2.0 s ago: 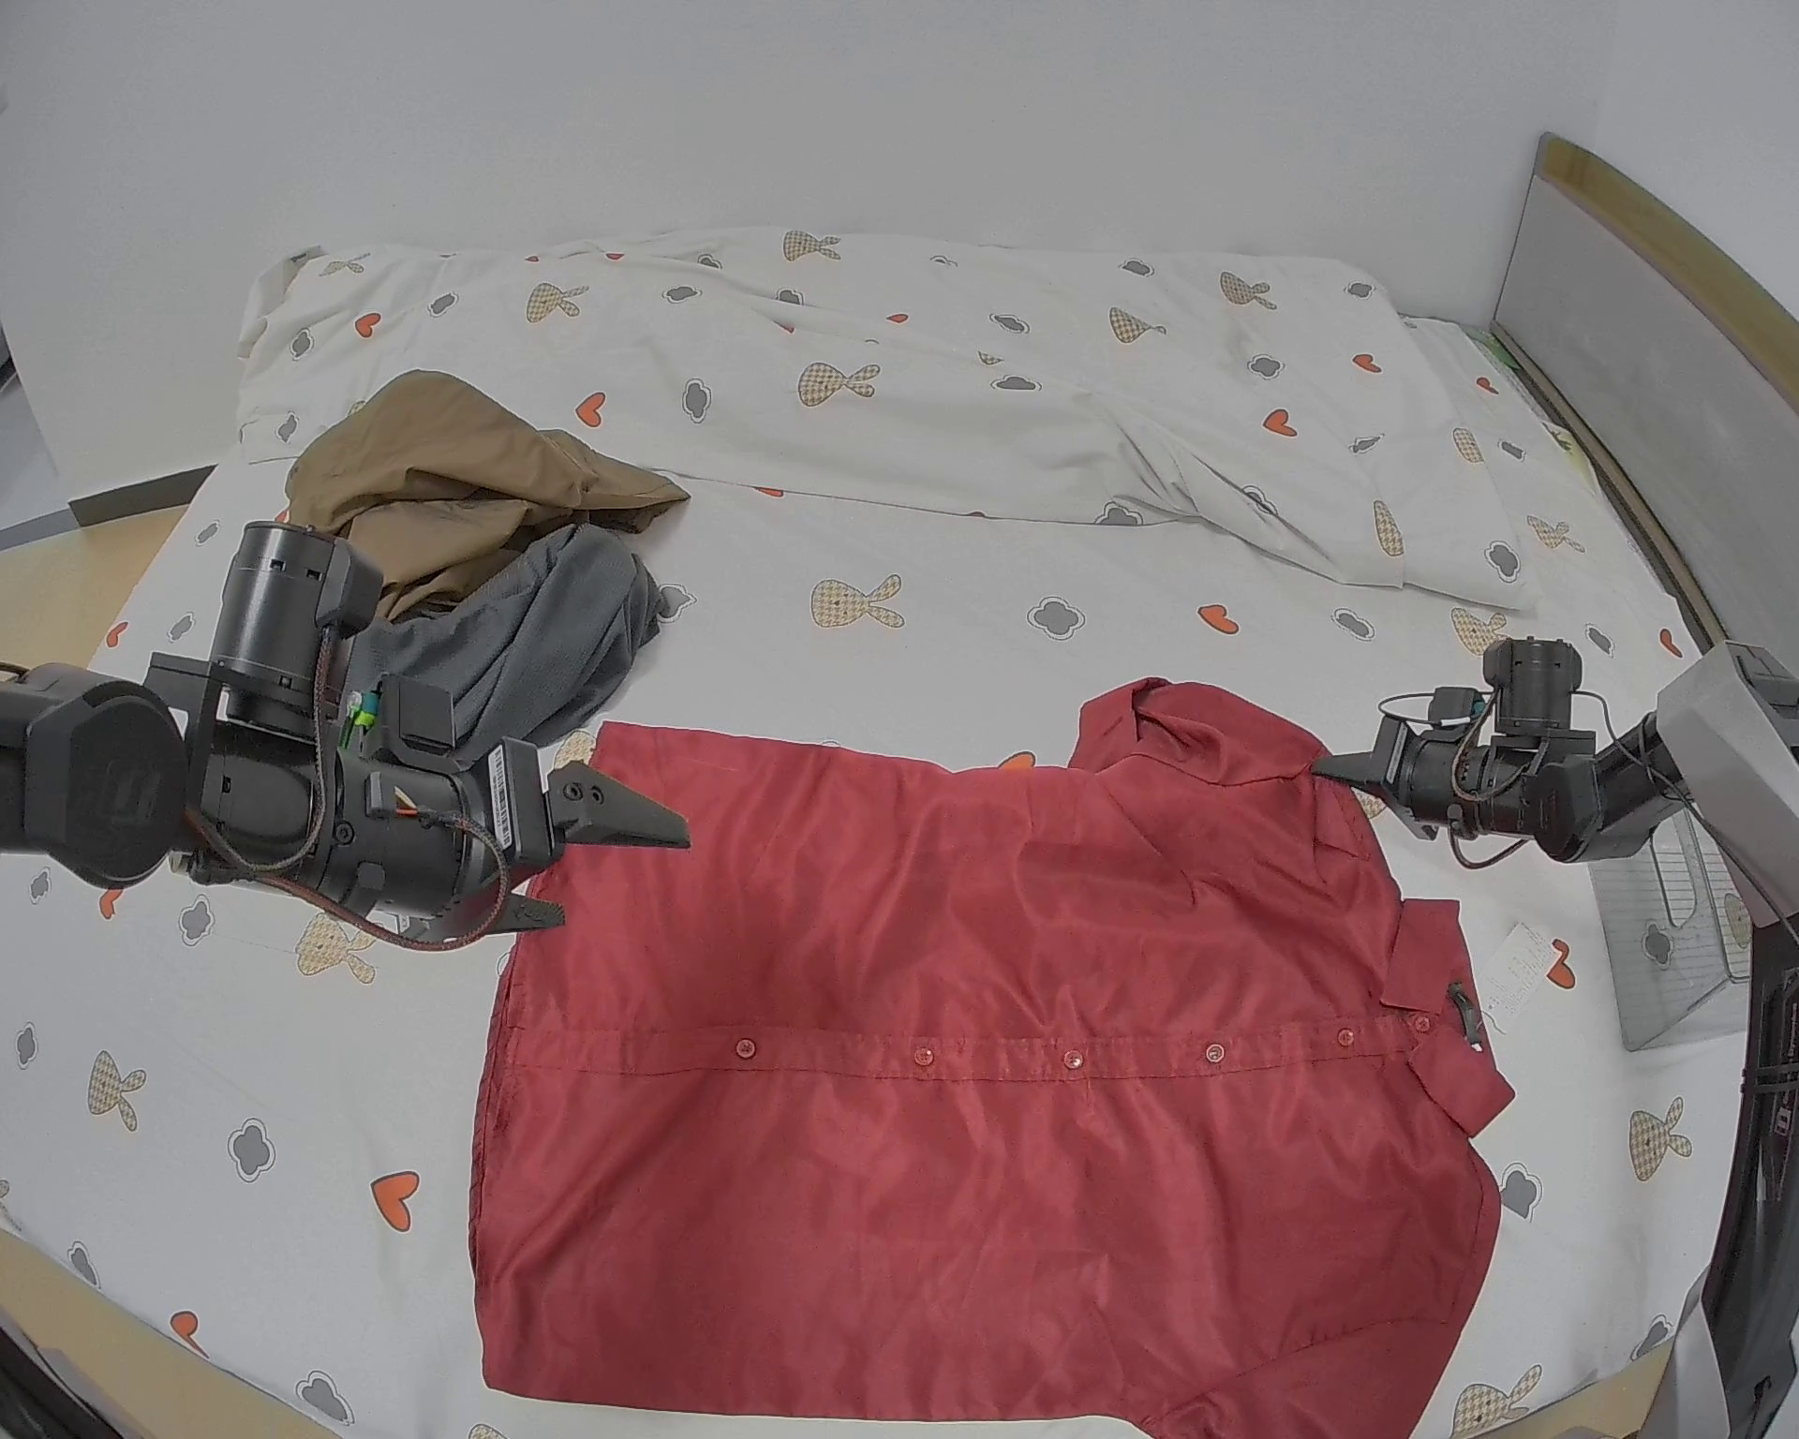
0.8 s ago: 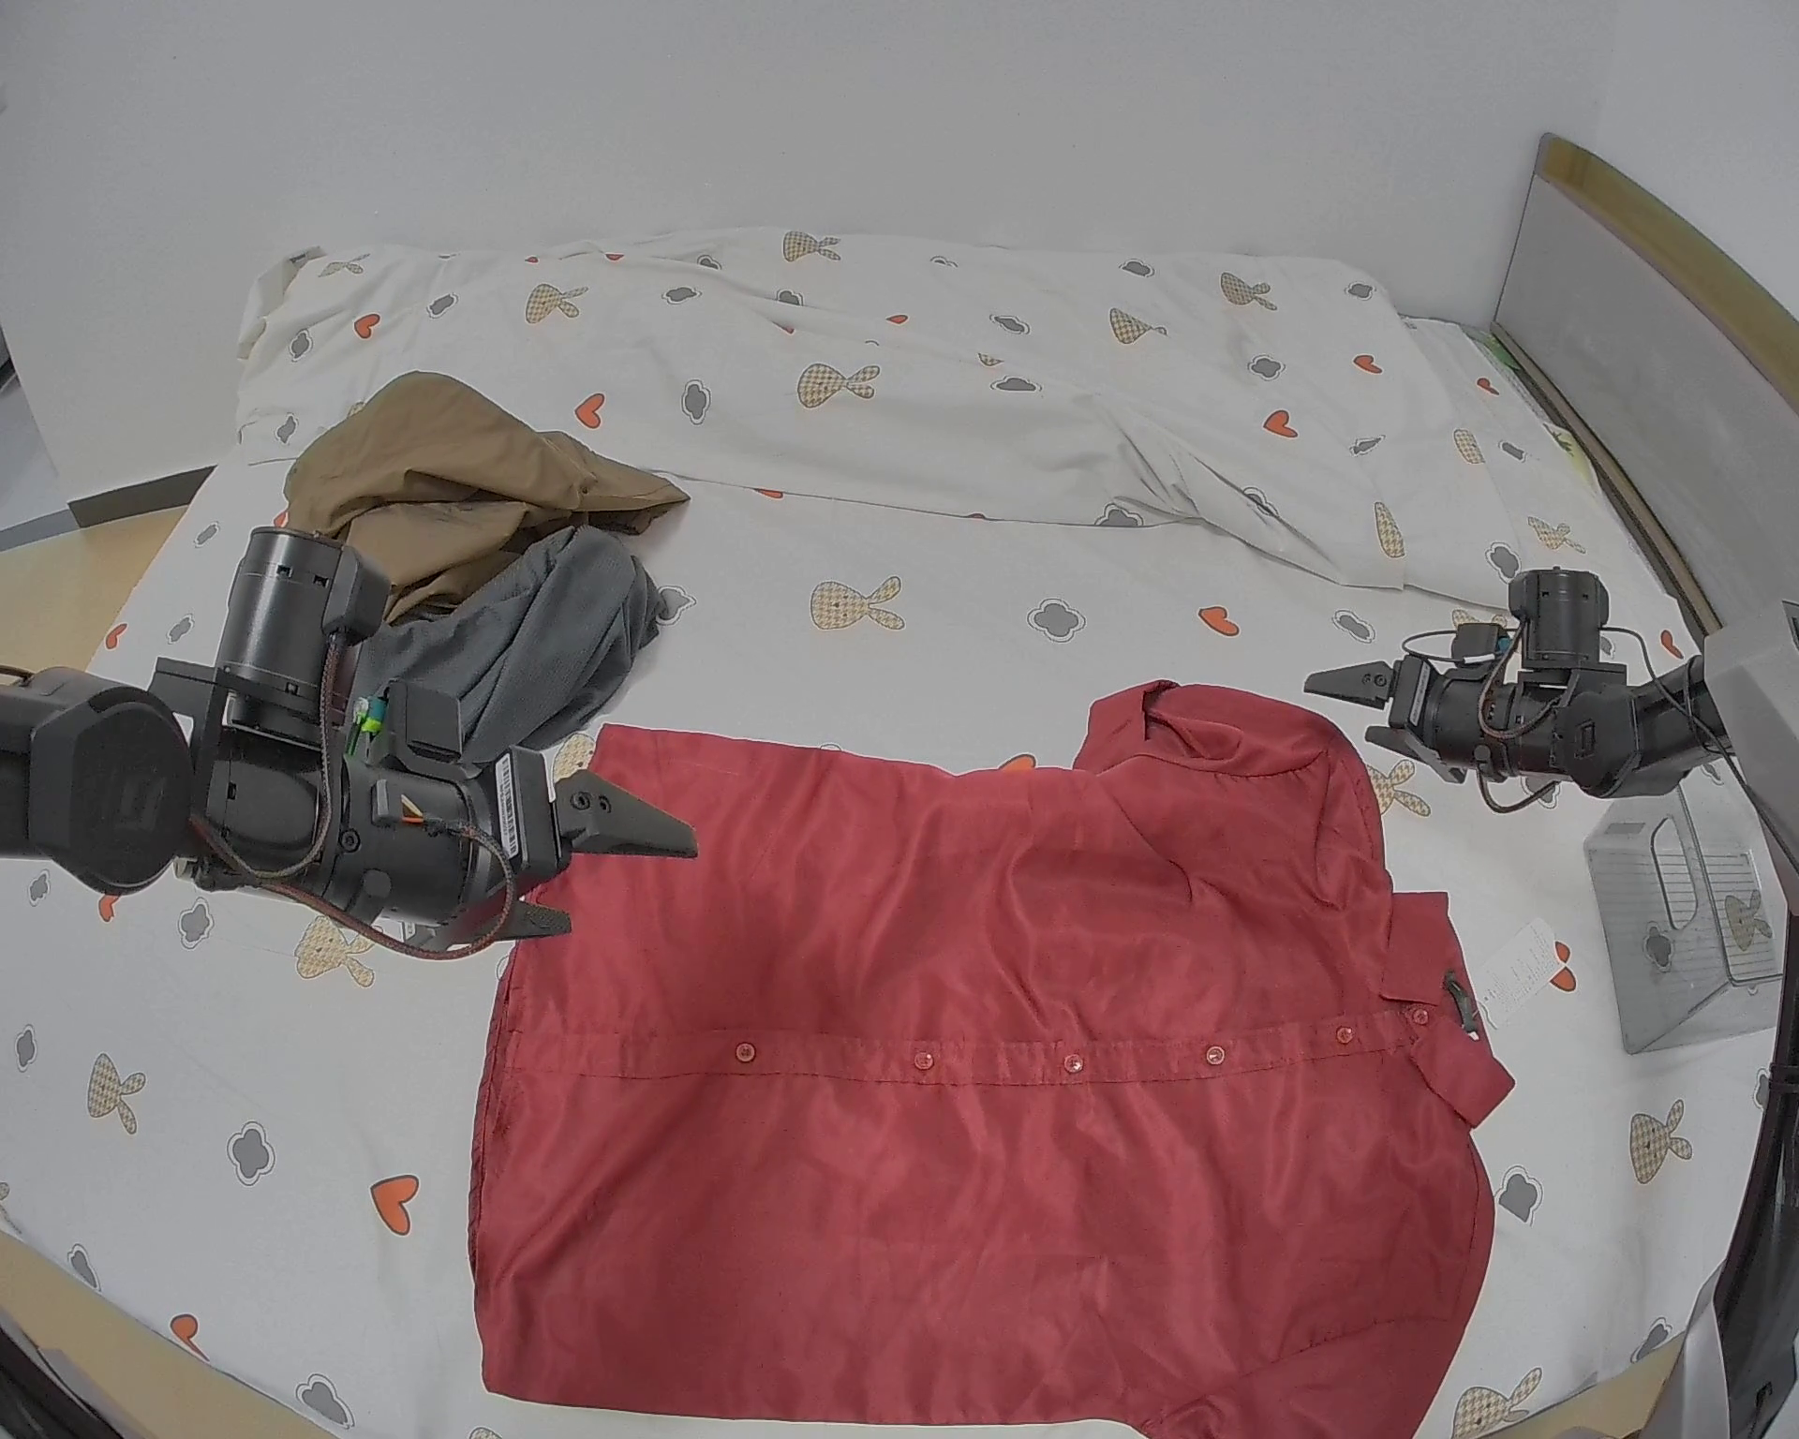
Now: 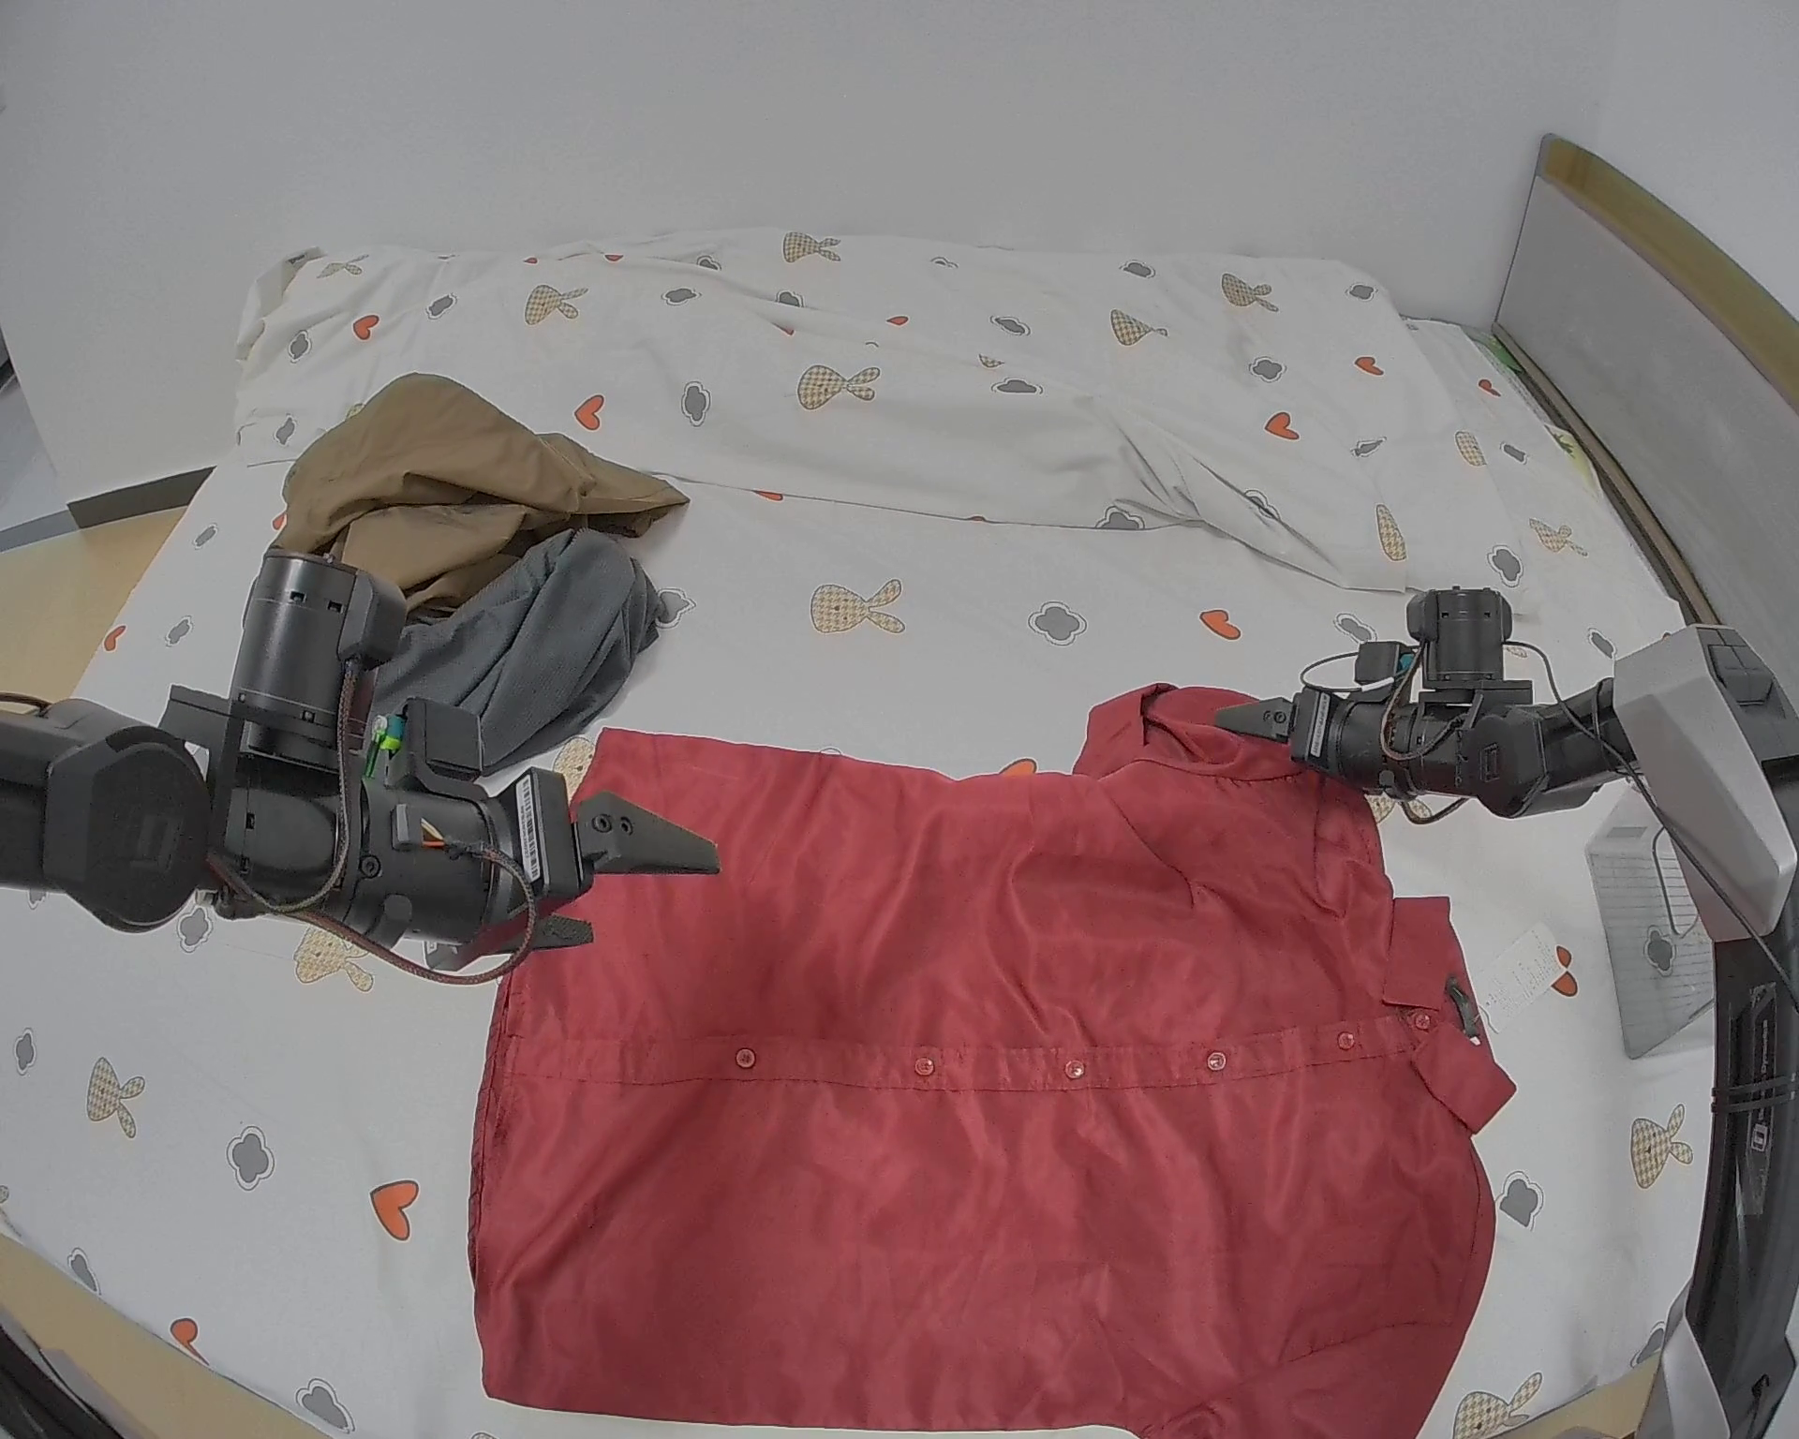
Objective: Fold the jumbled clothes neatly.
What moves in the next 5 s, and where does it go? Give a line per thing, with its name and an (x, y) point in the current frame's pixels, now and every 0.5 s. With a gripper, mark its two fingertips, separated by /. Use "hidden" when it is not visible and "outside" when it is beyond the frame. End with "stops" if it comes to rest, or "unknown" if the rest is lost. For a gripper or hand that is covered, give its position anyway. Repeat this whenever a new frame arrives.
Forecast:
red button-up shirt: (1001, 1082) (1003, 1082) (1006, 1082) (1006, 1082) (1006, 1082) (1006, 1082) (1006, 1082) (1006, 1082) (1006, 1058) (1006, 1018) (1006, 977)
robot's left gripper: (598, 921)/(717, 852) (600, 922)/(719, 855) (600, 927)/(720, 859) (600, 926)/(720, 864) (598, 925)/(718, 862) (594, 922)/(714, 859) (589, 953)/(713, 890) (509, 1115)/(654, 1060) (481, 1193)/(624, 1155) (501, 1205)/(642, 1174) (523, 1200)/(661, 1170)
robot's right gripper: (1227, 707)/(1297, 739) (1277, 681)/(1281, 683) (1316, 665)/(1320, 667) (1302, 619)/(1374, 659) (1257, 588)/(1316, 665) (1281, 907)/(1346, 955) (1324, 927)/(1377, 975) (1439, 985)/(1516, 960) (1433, 1278)/(1543, 1142) (1363, 1410)/(1450, 1250) outside/(1325, 1338)

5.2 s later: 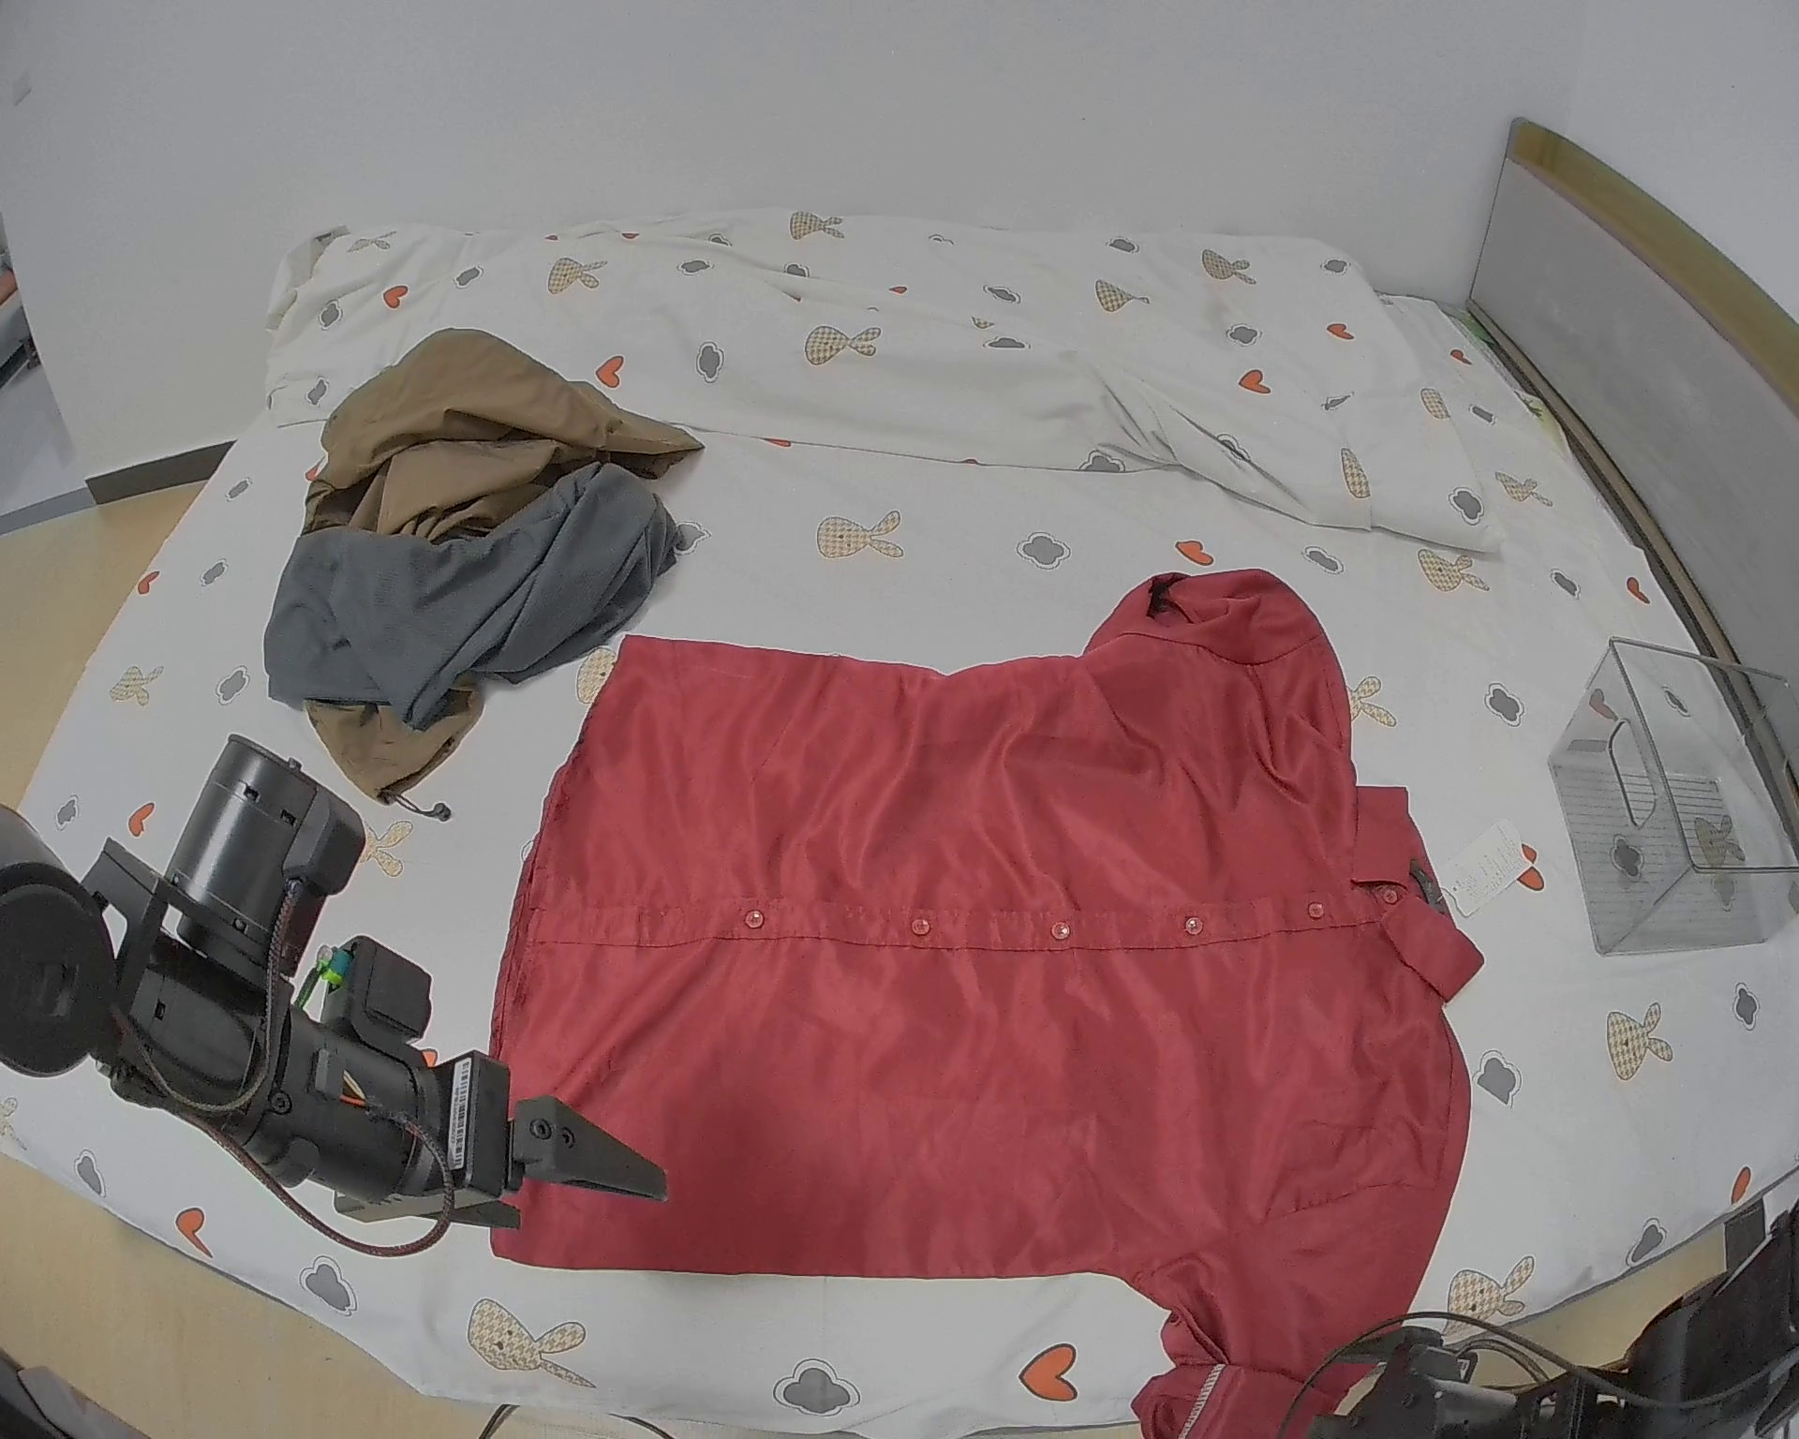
robot's right gripper: outside/(1331, 1349) outside/(1300, 1369) outside/(1292, 1376) outside/(1268, 1426) (1271, 1401)/(1277, 1394) outside/(1272, 1364) outside/(1308, 1359) (1265, 1428)/(1271, 1421) (1288, 1347)/(1294, 1339) (1303, 1250)/(1330, 1223) (1241, 1318)/(1362, 1191)

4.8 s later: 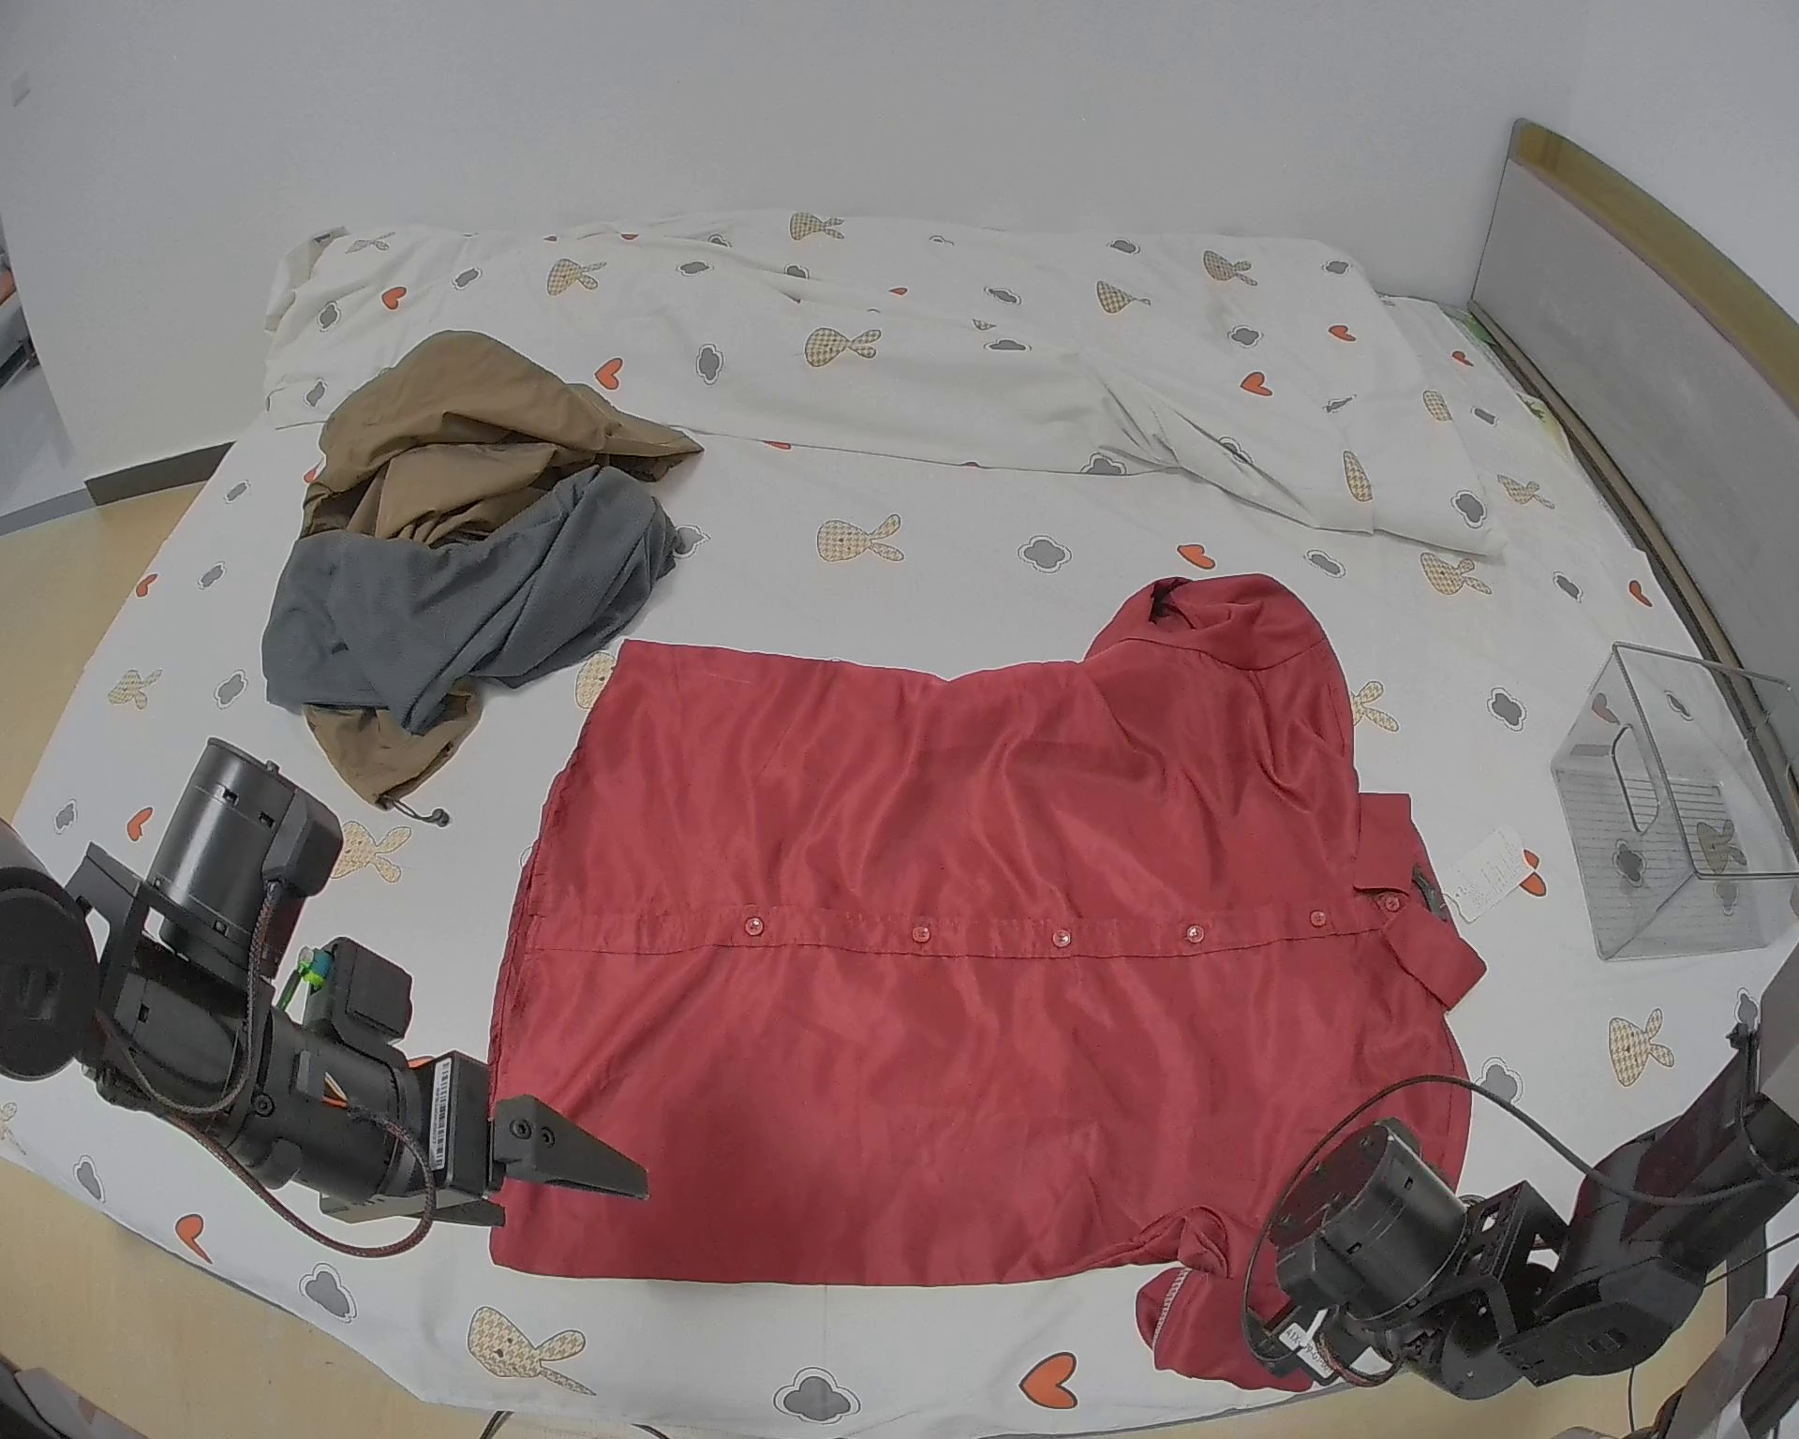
red button-up shirt: (1003, 958) (1003, 958) (1003, 958) (1003, 958) (1003, 957) (1003, 955) (1000, 944) (996, 934) (996, 927) (998, 922) (1001, 908)
robot's left gripper: (509, 1204)/(644, 1174) (509, 1207)/(644, 1177) (507, 1206)/(642, 1176) (506, 1208)/(641, 1179) (506, 1209)/(640, 1179) (492, 1196)/(632, 1171) (476, 1149)/(623, 1242) (488, 1124)/(596, 1256) (548, 1183)/(637, 1313) (602, 1222)/(609, 1231) (594, 1146)/(598, 1152)
robot's right gripper: (1247, 1298)/(1368, 1179) (1228, 1375)/(1343, 1237) (1218, 1421)/(1320, 1288) (1218, 1380)/(1323, 1254) (1262, 1310)/(1293, 1274) (1301, 1248)/(1311, 1237) (1295, 1195)/(1306, 1184) (1306, 1140)/(1317, 1130) (1320, 1127)/(1332, 1117) (1348, 1135)/(1359, 1126) (1368, 1095)/(1379, 1086)

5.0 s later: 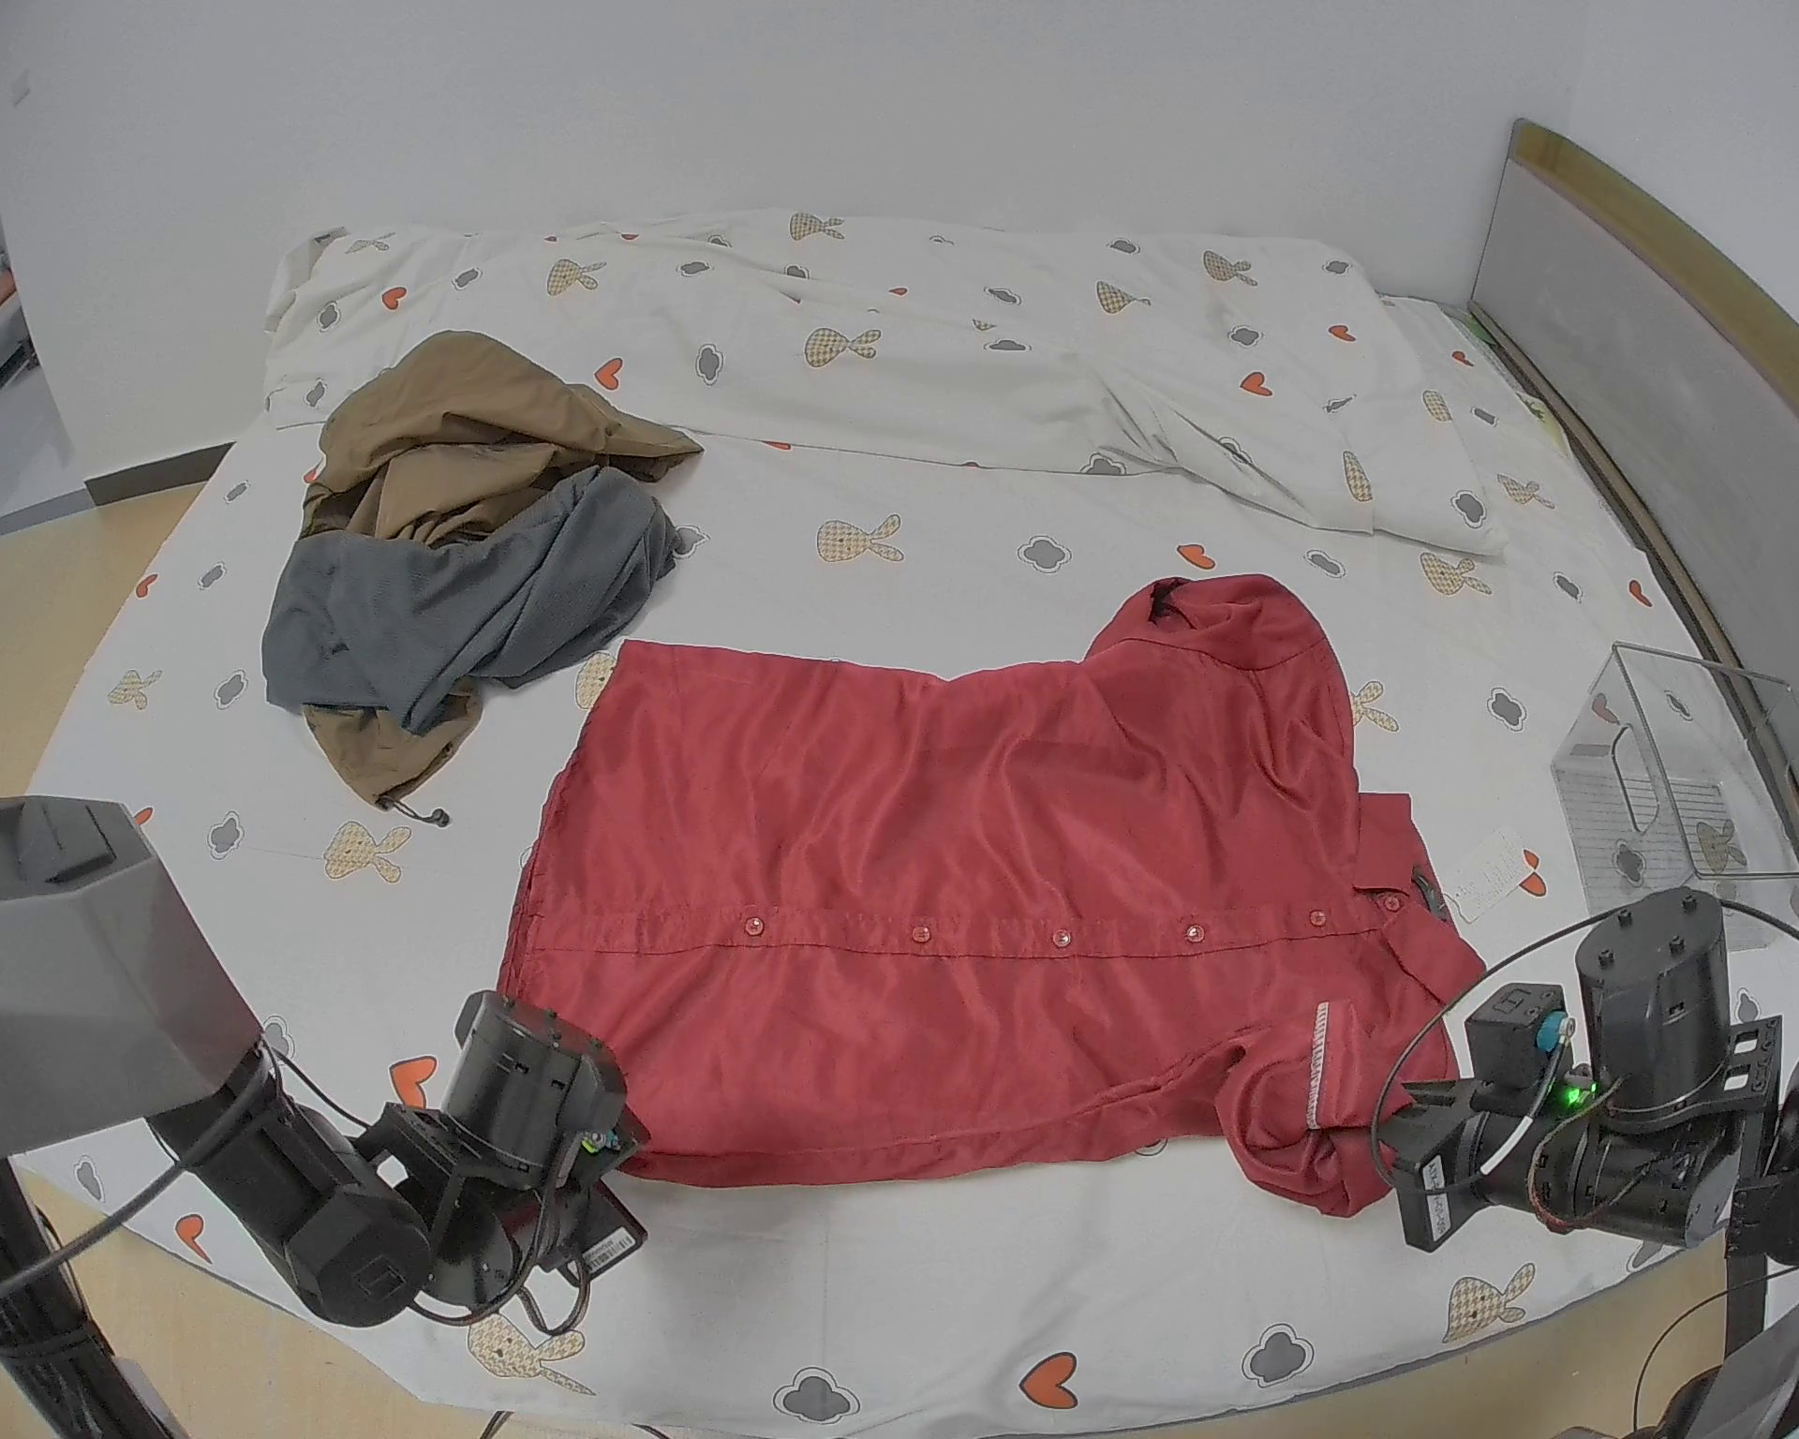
red button-up shirt: (1001, 908) (1003, 888) (1003, 882) (1003, 883) (992, 868) stops
robot's left gripper: (594, 1146)/(598, 1152) (592, 1020)/(597, 1026) (599, 953)/(604, 958) (548, 889)/(646, 984) (462, 848)/(571, 938) (459, 854)/(577, 938) (507, 918)/(629, 1003) (561, 962)/(683, 1044) (565, 1020)/(674, 1071) (559, 1027)/(667, 1072) (555, 1042)/(665, 1062)
robot's right gripper: (1368, 1095)/(1379, 1086) (1357, 1003)/(1369, 996) (1333, 958)/(1345, 953) (1260, 933)/(1389, 884) (1308, 907)/(1438, 861) (1341, 936)/(1464, 886) (1296, 987)/(1386, 969) (1278, 1016)/(1360, 1007) (1353, 994)/(1357, 995) (1417, 895)/(1421, 897) (1388, 851)/(1392, 853)

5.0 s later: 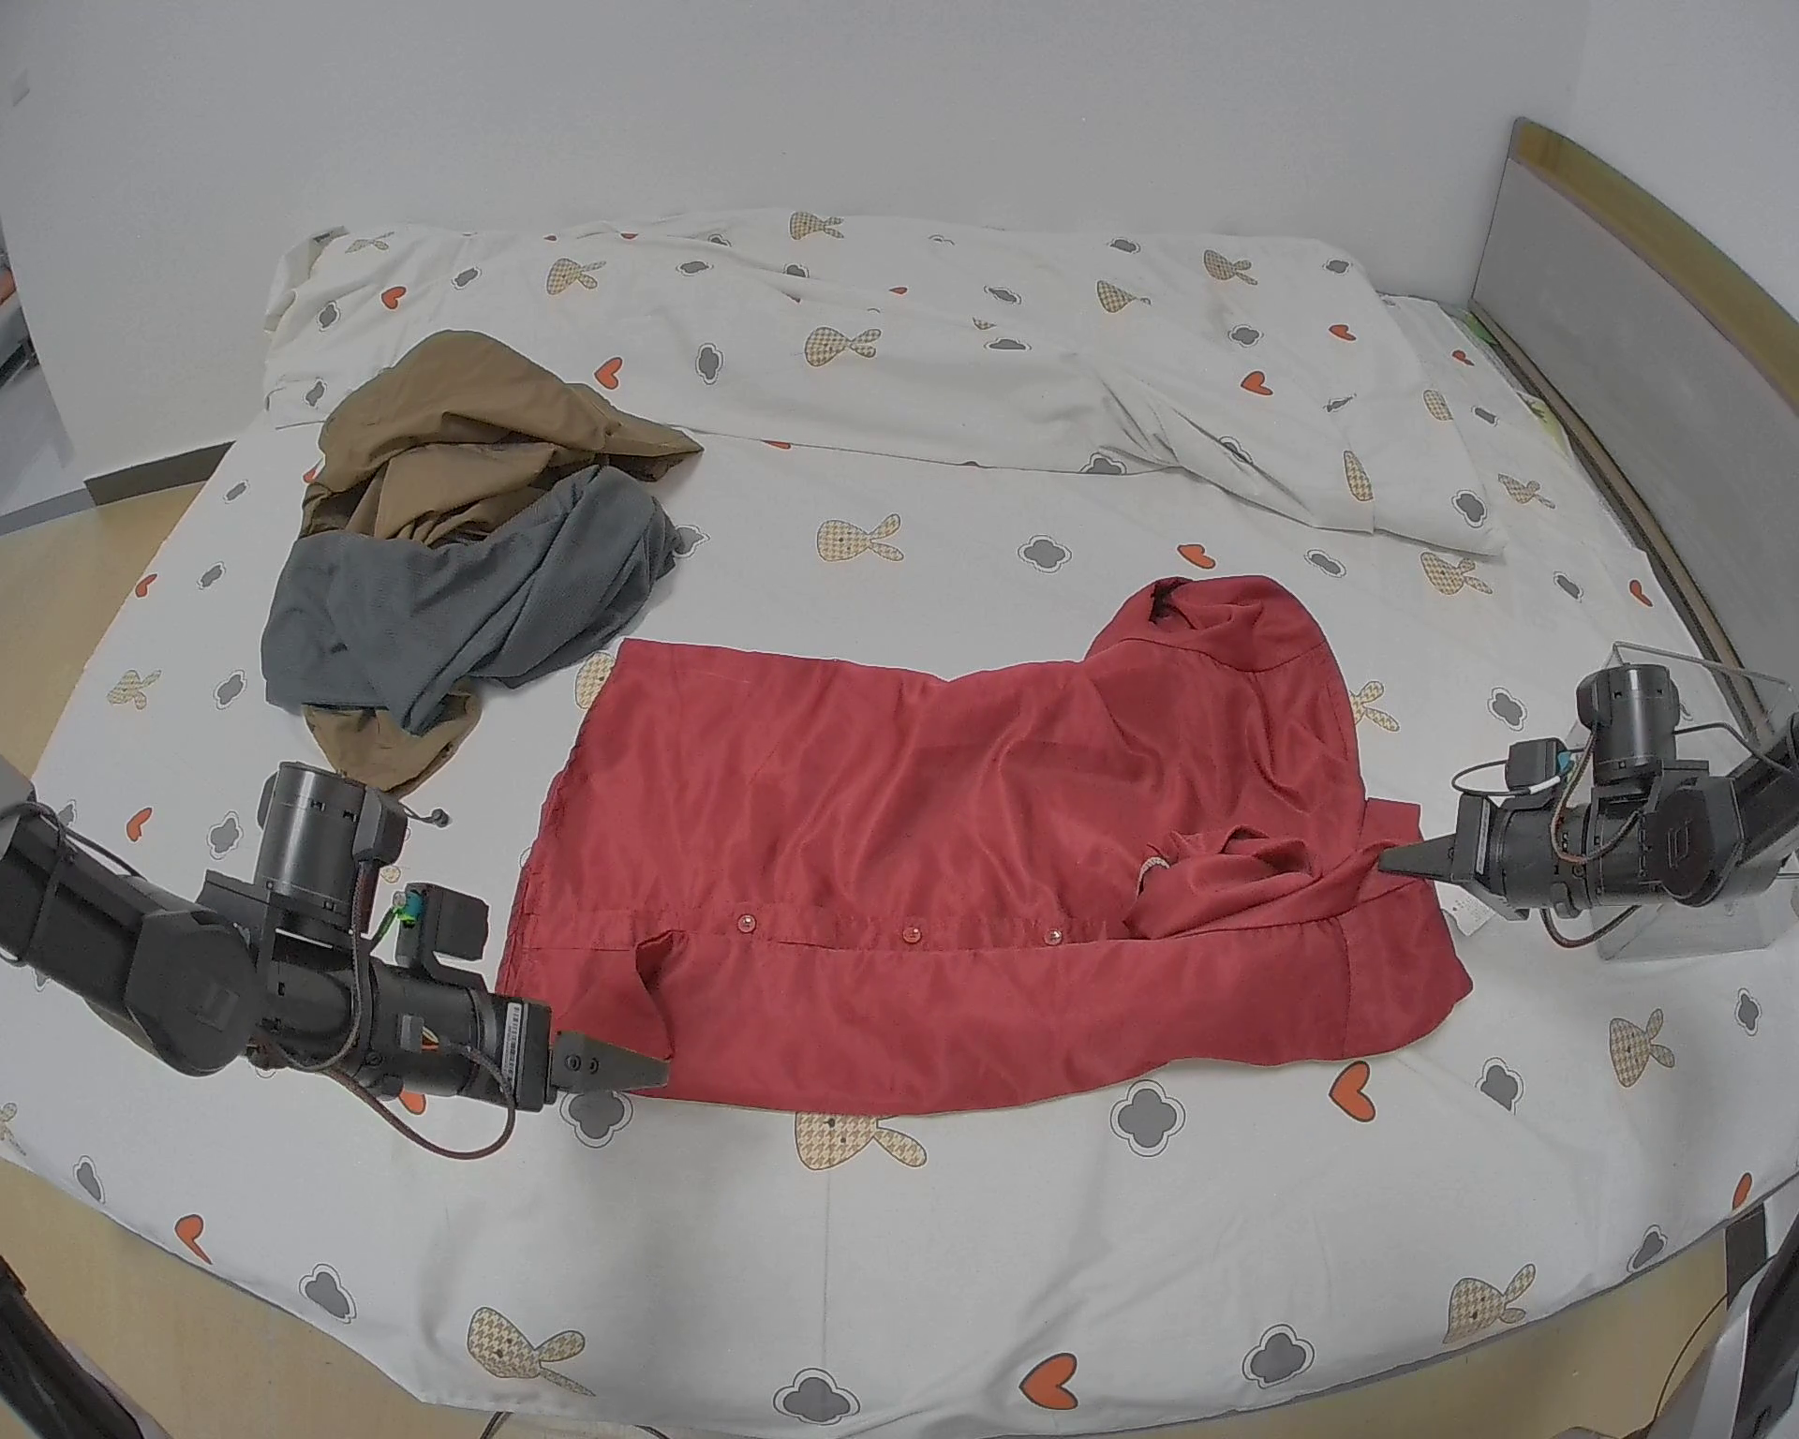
robot's left gripper: (555, 1042)/(665, 1062) (563, 978)/(666, 898) (565, 900)/(656, 800) (642, 968)/(708, 939) (627, 1007)/(720, 1013) (718, 998)/(825, 1018) (614, 938)/(720, 957) (543, 922)/(647, 936) (526, 943)/(617, 955) (545, 955)/(549, 956) (537, 959)/(550, 960)
robot's right gripper: (1388, 851)/(1392, 853) (1379, 828)/(1383, 830) (1348, 815)/(1413, 861) (1415, 785)/(1476, 836) (1464, 796)/(1511, 840) (1486, 790)/(1528, 828) stops

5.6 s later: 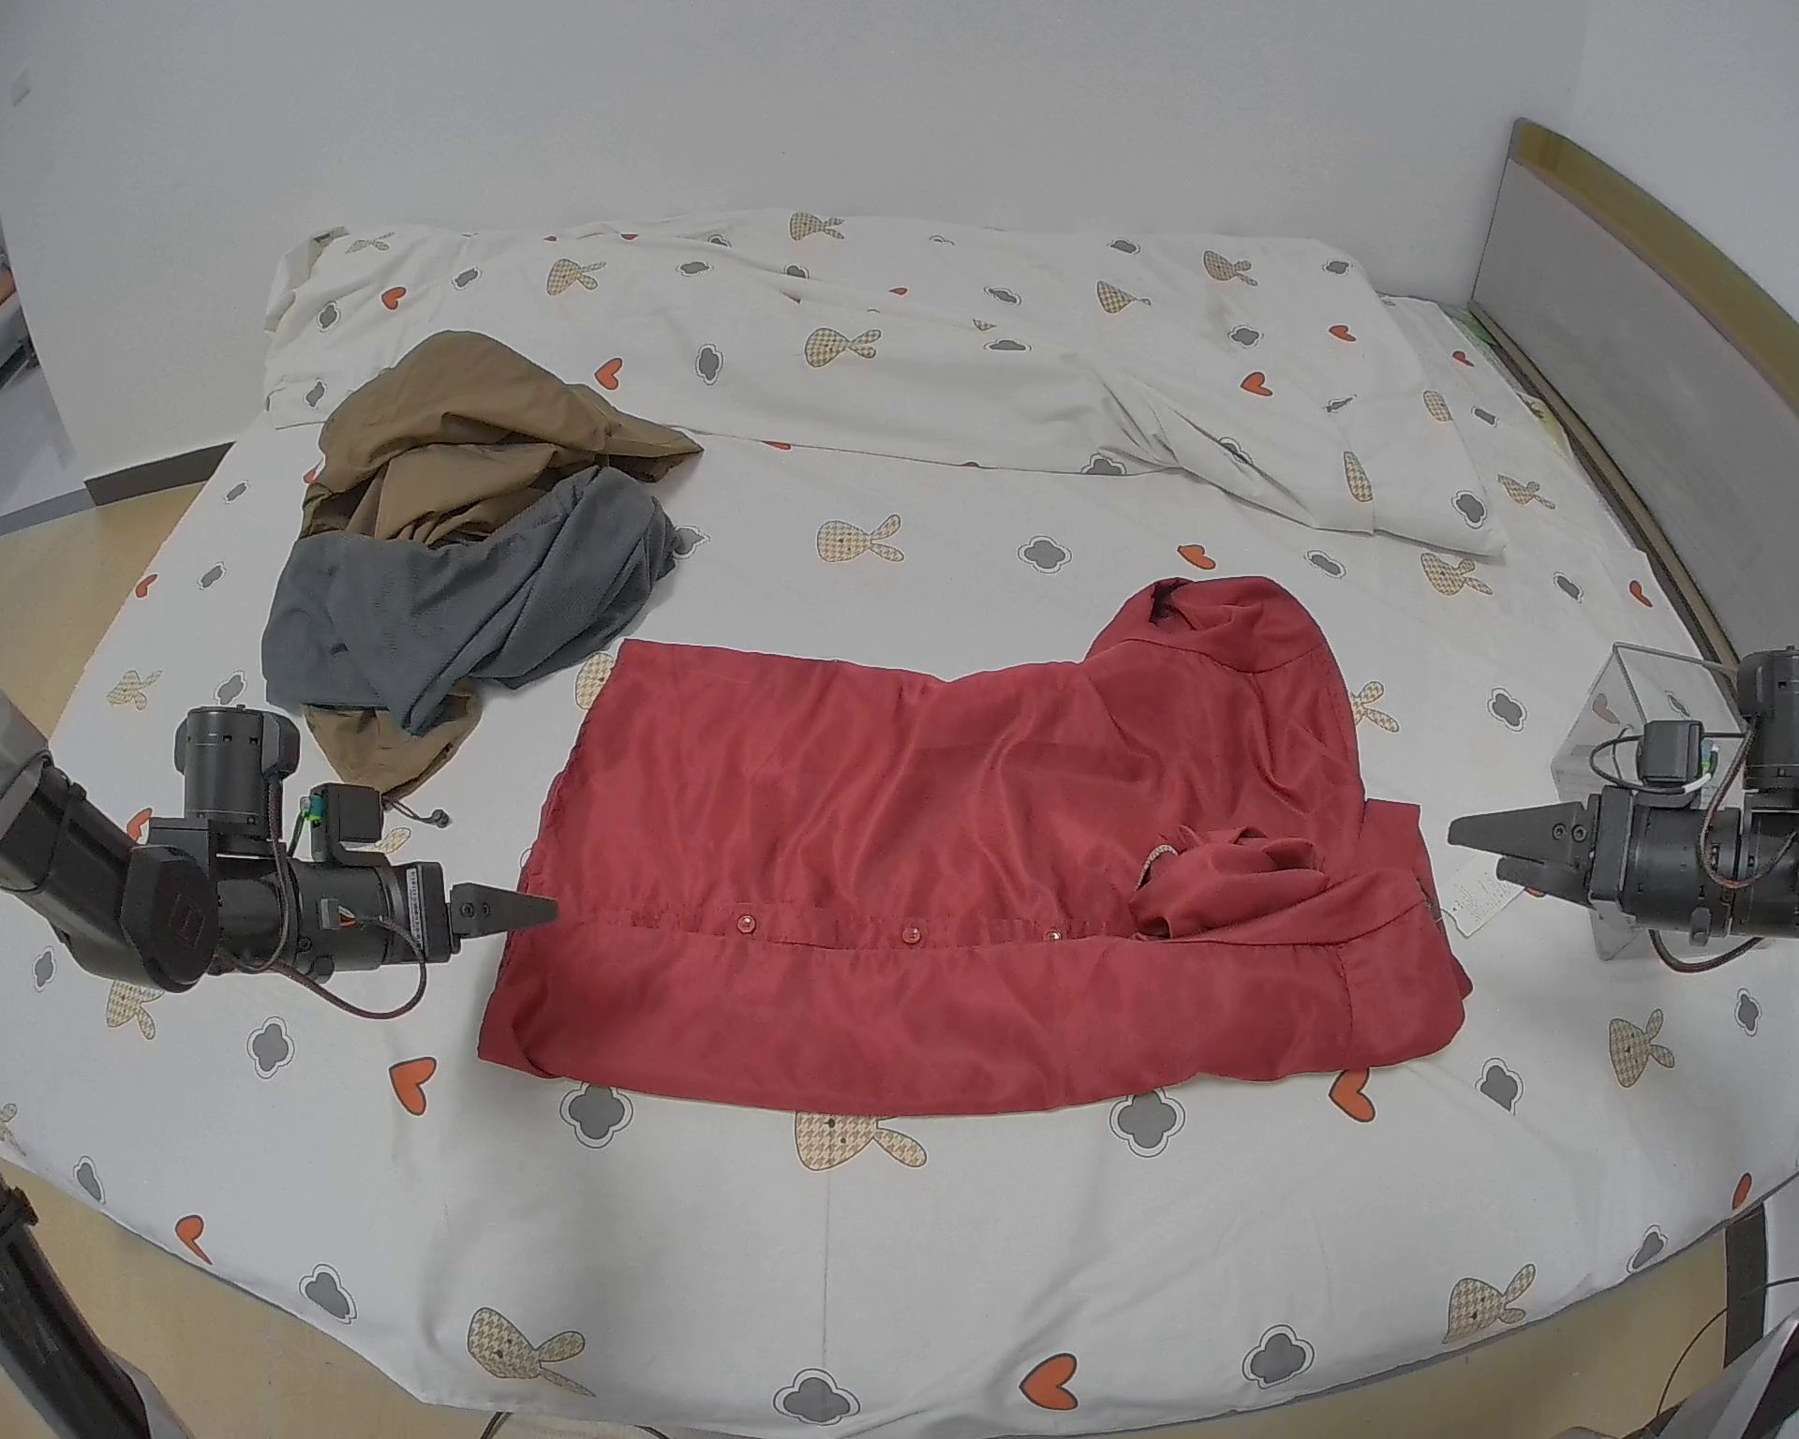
robot's left gripper: (473, 911)/(558, 902) (540, 974)/(616, 962) (557, 1005)/(632, 994) (518, 1016)/(600, 1011) (518, 1017)/(602, 1012) (512, 1000)/(597, 998) (497, 946)/(585, 948) (493, 907)/(586, 918) stops
robot's right gripper: (1460, 823)/(1507, 863) (1388, 933)/(1463, 952) (1382, 942)/(1440, 955) (1446, 912)/(1450, 913) (1441, 908)/(1447, 910) (1431, 839)/(1503, 862) (1368, 756)/(1452, 780) (1240, 761)/(1336, 788) (1234, 817)/(1331, 841) (1277, 830)/(1284, 832) (1296, 743)/(1303, 745)

